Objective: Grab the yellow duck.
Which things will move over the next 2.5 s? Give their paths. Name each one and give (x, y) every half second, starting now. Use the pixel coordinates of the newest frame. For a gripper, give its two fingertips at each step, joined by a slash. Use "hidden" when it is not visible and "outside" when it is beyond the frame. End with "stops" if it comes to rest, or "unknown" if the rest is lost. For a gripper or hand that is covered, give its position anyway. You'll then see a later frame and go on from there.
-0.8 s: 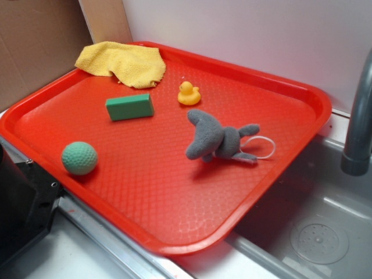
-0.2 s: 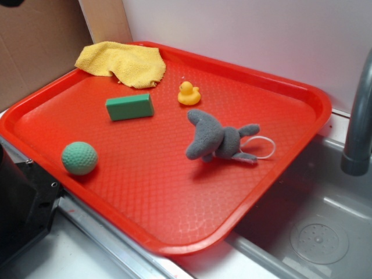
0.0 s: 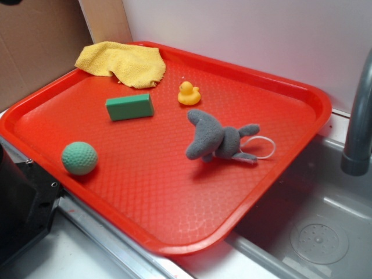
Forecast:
robot's right gripper: outside (12, 3)/(54, 9) (69, 32)/(111, 39) (128, 55)/(165, 61) (169, 80)/(198, 90) (176, 93)/(197, 102)

